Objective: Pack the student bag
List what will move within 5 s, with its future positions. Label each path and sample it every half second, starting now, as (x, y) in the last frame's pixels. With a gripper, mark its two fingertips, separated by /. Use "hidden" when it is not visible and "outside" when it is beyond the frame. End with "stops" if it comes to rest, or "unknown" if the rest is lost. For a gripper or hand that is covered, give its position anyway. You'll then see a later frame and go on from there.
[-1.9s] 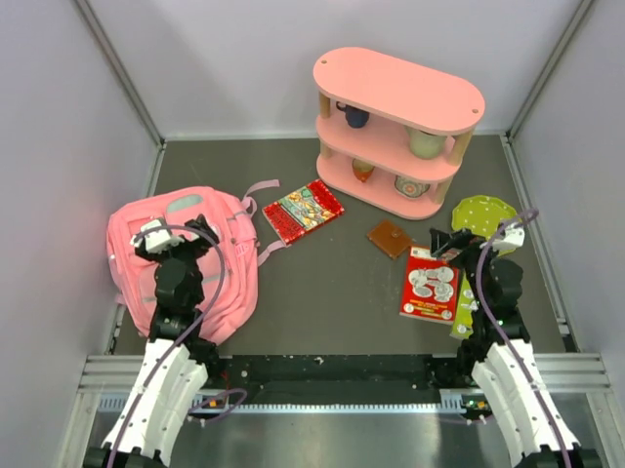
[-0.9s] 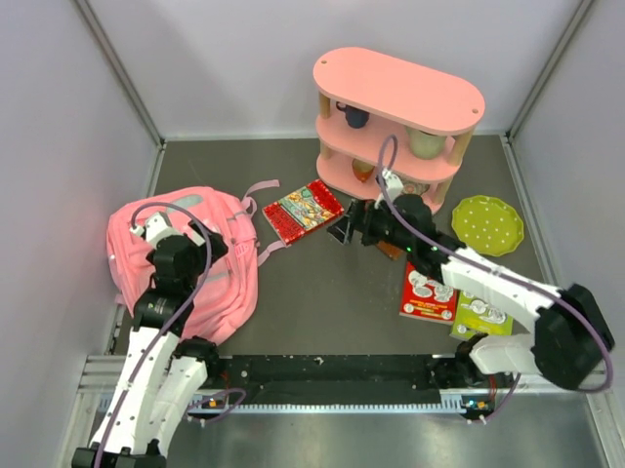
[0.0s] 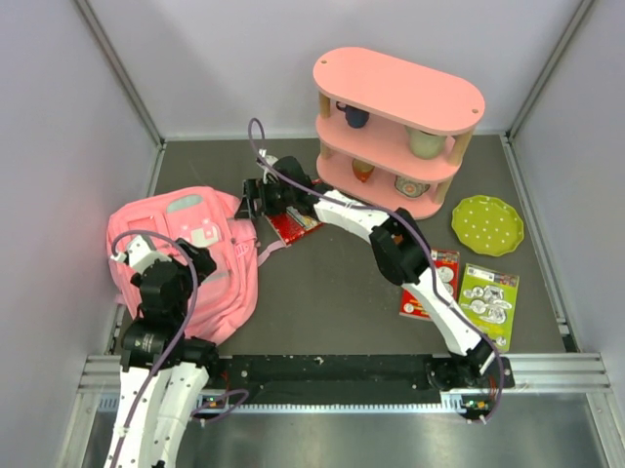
pink backpack: (184, 261) (191, 260) (218, 257) (246, 254) (267, 262) (272, 266) (273, 268) (273, 267) (273, 267) (279, 266) (304, 257)
robot's left gripper: (176, 273)/(204, 250) (173, 272)/(202, 250) (172, 273)/(201, 251) (168, 268)/(196, 247) (201, 267)/(229, 252) (205, 284)/(230, 263) (207, 288)/(231, 267) (208, 287)/(232, 267) (209, 285)/(233, 265) (206, 275)/(231, 257) (211, 262)/(237, 249)
robot's right gripper: (234, 219)/(255, 215) (228, 233)/(244, 228) (235, 227)/(235, 226) (290, 212)/(290, 212) (325, 257)/(325, 257) (335, 265)/(357, 269) (315, 225)/(339, 221) (311, 226)/(336, 219) (314, 220)/(318, 219) (328, 214)/(329, 214) (385, 246)/(385, 247)

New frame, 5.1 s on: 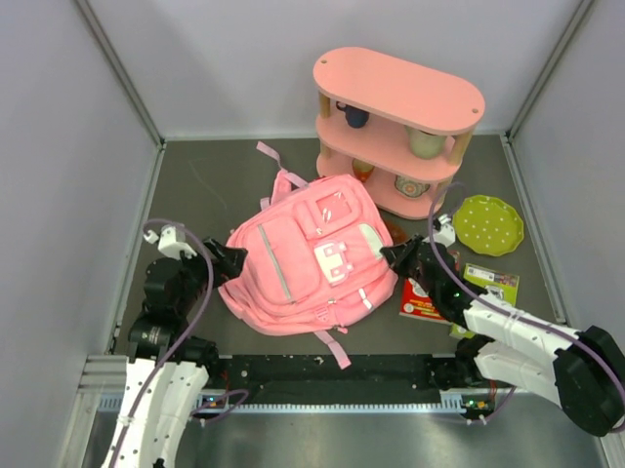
pink three-tier shelf: (395, 132) (395, 132) (395, 132) (395, 132) (395, 131) (396, 125) (395, 119) stops
robot's left gripper: (218, 260)/(244, 250) (251, 275)/(280, 274) stops
robot's right gripper: (386, 249)/(386, 250) (382, 244)/(400, 256) (408, 215)/(424, 226) (398, 223)/(411, 231) (404, 208)/(418, 219) (411, 194)/(424, 207) (415, 181)/(429, 196) (416, 171)/(429, 186) (407, 181)/(421, 197) (384, 202)/(398, 212) (376, 258)/(397, 264)

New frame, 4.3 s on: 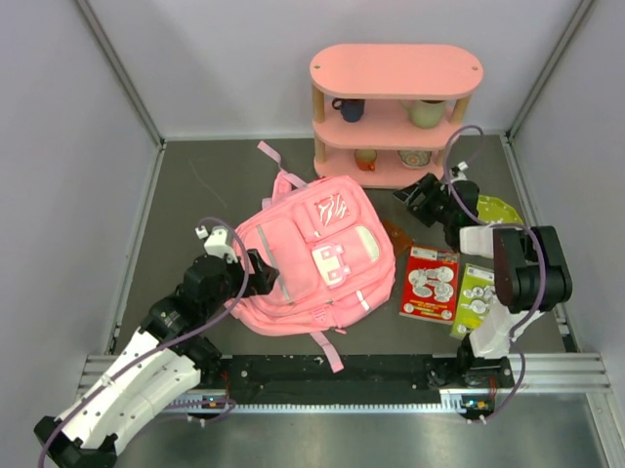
pink backpack: (312, 256) (309, 256) (305, 255) (301, 254) (315, 256) (329, 257) stops
robot's left gripper: (246, 273)/(277, 271) (248, 274)/(278, 273) (251, 276)/(281, 275) (254, 278)/(283, 278) (262, 269)/(290, 271) (308, 297)/(336, 308) (278, 326)/(309, 322) (258, 321)/(289, 313) (255, 309)/(287, 302) (252, 306)/(281, 298) (251, 306)/(281, 299)
robot's right gripper: (393, 194)/(407, 207) (373, 247)/(392, 254) (374, 271)/(395, 278) (372, 273)/(373, 274) (393, 248)/(393, 248) (410, 260)/(411, 261) (398, 247)/(422, 257) (379, 213)/(405, 218) (326, 163)/(352, 167) (305, 153)/(333, 156) (302, 151)/(330, 153)

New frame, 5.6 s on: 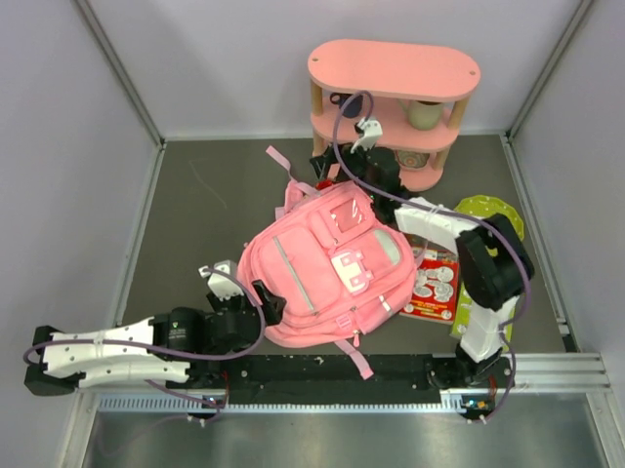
pink backpack: (328, 265) (328, 265) (321, 265) (315, 261) (330, 242) stops
robot's left gripper: (251, 305)/(283, 299) (255, 304)/(289, 301) (276, 301)/(310, 304) (286, 297)/(319, 305) (306, 296)/(339, 309) (317, 319)/(339, 331) (324, 318)/(345, 327) (334, 319)/(347, 325) (339, 320)/(348, 323) (340, 320)/(340, 320) (329, 310)/(329, 310)
robot's right gripper: (310, 160)/(338, 154) (389, 208)/(417, 209) (374, 252)/(396, 252) (376, 245)/(377, 246) (404, 246)/(405, 246) stops

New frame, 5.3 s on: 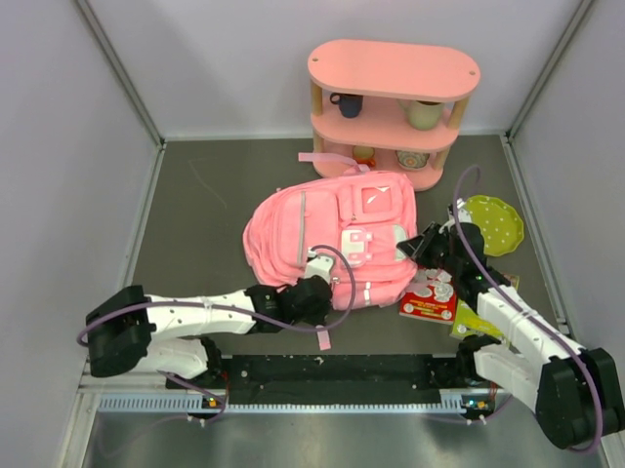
pink backpack: (331, 240) (329, 242) (326, 248) (328, 248) (332, 248) (338, 247) (337, 245) (328, 241) (321, 239) (320, 248) (323, 251)
robot's left gripper: (325, 309)/(325, 309) (307, 307)/(307, 307) (302, 312)/(302, 312) (310, 313)/(311, 313) (313, 311)/(313, 311) (331, 314)/(331, 314) (333, 316)/(333, 316) (328, 315)/(328, 315) (318, 323)/(318, 323) (310, 335)/(310, 335) (330, 330)/(331, 330)
robot's right gripper: (402, 245)/(404, 245) (402, 244)/(403, 245) (410, 225)/(435, 235) (387, 284)/(413, 292) (390, 278)/(404, 299) (354, 305)/(373, 326) (360, 295)/(361, 295) (353, 275)/(353, 275) (370, 262)/(371, 262) (370, 259)/(397, 268) (350, 302)/(369, 312)

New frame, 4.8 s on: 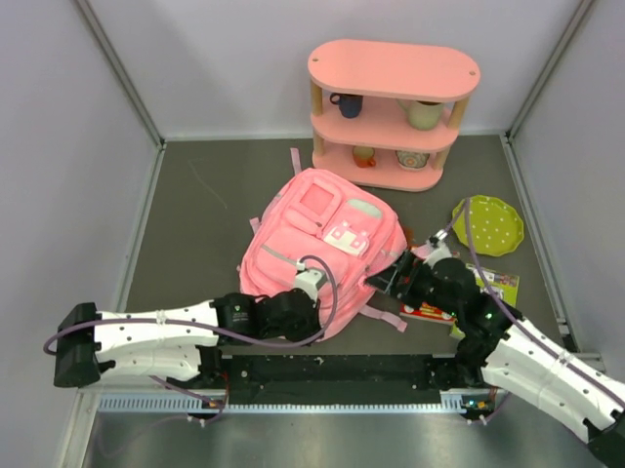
pink backpack: (321, 252) (327, 250) (334, 249) (335, 249) (315, 253) (303, 256) stops
brown leather wallet: (398, 238) hidden hidden hidden (392, 219) (378, 207) stops
robot's left gripper: (321, 333)/(321, 333) (334, 331)/(334, 331) (328, 327)/(328, 327) (303, 324)/(303, 324) (304, 334)/(304, 334) (310, 334)/(310, 334) (324, 326)/(324, 326) (329, 329)/(329, 329) stops
robot's right gripper: (366, 280)/(385, 290) (340, 303)/(354, 312) (366, 295)/(366, 295) (375, 288)/(375, 288) (363, 280)/(363, 280) (354, 262)/(381, 262) (355, 303)/(375, 311) (350, 307)/(354, 309) (366, 296)/(366, 296) (342, 293)/(363, 304) (355, 301)/(355, 301)

